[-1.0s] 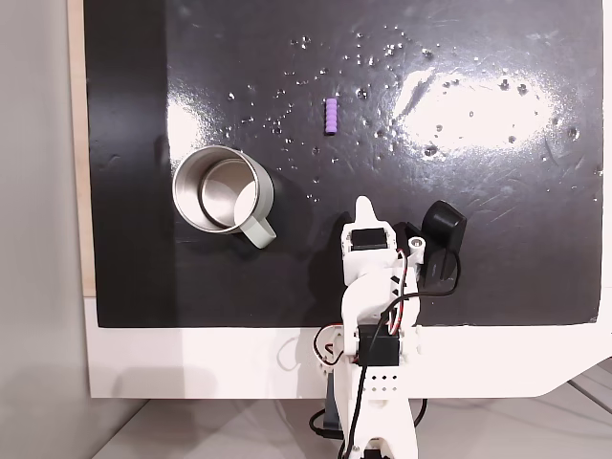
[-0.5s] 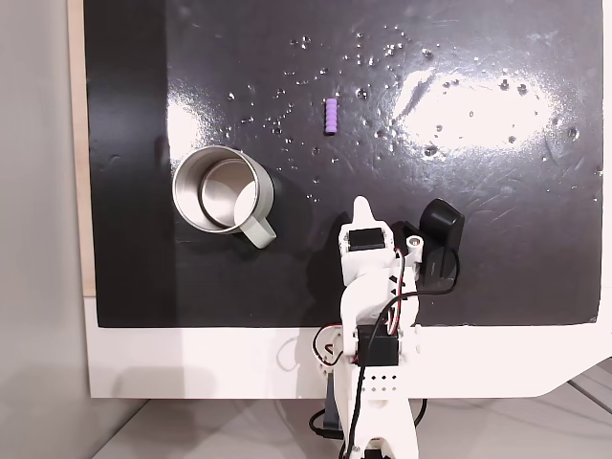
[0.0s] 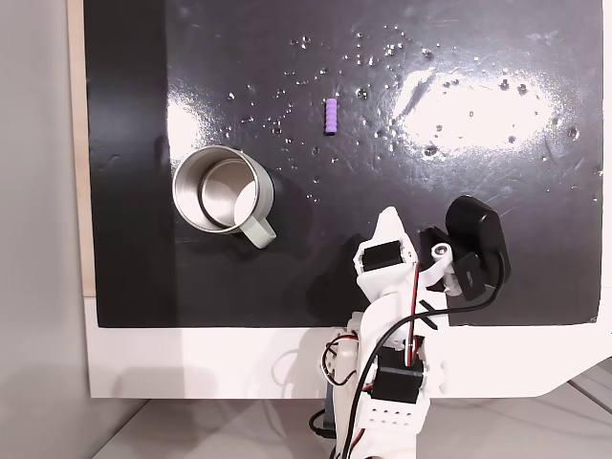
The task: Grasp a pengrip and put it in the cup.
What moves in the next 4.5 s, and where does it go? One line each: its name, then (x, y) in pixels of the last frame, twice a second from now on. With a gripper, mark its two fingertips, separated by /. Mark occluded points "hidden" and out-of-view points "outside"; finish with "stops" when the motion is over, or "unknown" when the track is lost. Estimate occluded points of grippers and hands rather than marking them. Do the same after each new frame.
gripper: (399, 216)/(399, 216) (439, 177)/(439, 177) (419, 127)/(415, 119) (388, 108)/(363, 87) (365, 116)/(338, 100) (339, 119)/(311, 104) (338, 124)/(336, 123) (353, 123)/(352, 122) (342, 170)/(341, 170) (260, 187)/(259, 187)

